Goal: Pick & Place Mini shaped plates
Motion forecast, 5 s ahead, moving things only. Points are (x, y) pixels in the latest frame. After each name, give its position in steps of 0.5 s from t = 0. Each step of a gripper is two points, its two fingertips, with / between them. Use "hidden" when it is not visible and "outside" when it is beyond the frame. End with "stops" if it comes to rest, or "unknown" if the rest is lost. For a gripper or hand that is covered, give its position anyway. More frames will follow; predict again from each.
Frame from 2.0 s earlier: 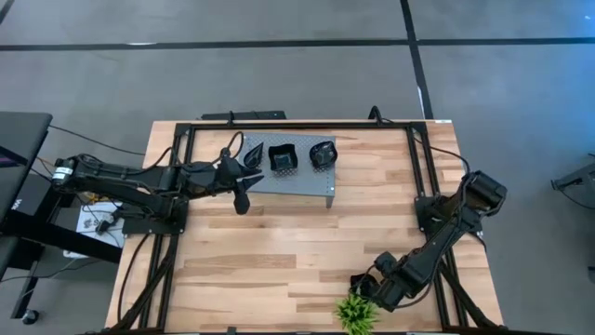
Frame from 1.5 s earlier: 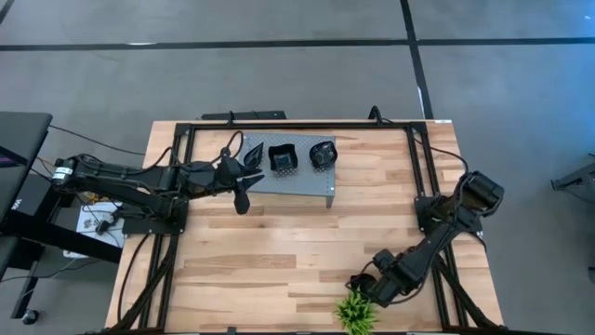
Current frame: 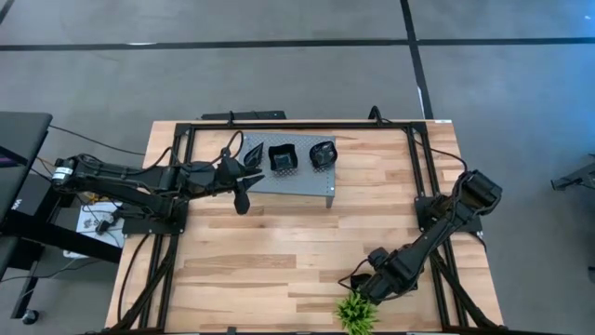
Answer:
black fan-shaped mini plate: (364, 286) hidden hidden hidden hidden hidden hidden (323, 154) stops
robot's right gripper: (388, 286)/(393, 284) (392, 280)/(394, 279) (383, 248)/(384, 248) (340, 190)/(340, 190) (332, 156)/(332, 156) (327, 159)/(327, 157) (330, 187)/(330, 180) (354, 230)/(356, 224) (363, 286)/(365, 281) (380, 287)/(383, 282) (377, 285)/(381, 280)

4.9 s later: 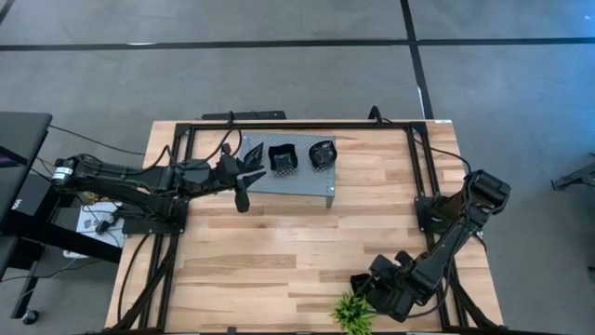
black fan-shaped mini plate: (365, 288) (366, 289) (367, 290) (361, 271) (345, 221) (330, 172) (323, 152) stops
robot's left gripper: (264, 168)/(266, 172) (264, 167)/(266, 172) (264, 167)/(266, 172) (265, 166)/(266, 171) (265, 166)/(266, 171) (265, 166)/(266, 171) (265, 167)/(267, 172) (266, 168)/(268, 173) (266, 168)/(268, 173) (234, 157)/(236, 162) (216, 181)/(216, 186)
robot's right gripper: (377, 285)/(381, 280) (378, 289)/(381, 285) (378, 287)/(378, 286) (379, 272)/(379, 271) (355, 204)/(355, 204) (330, 150)/(330, 150) (324, 135)/(324, 135) (325, 135)/(325, 135) (321, 143)/(320, 136) (345, 159)/(344, 152) (359, 168)/(359, 163)

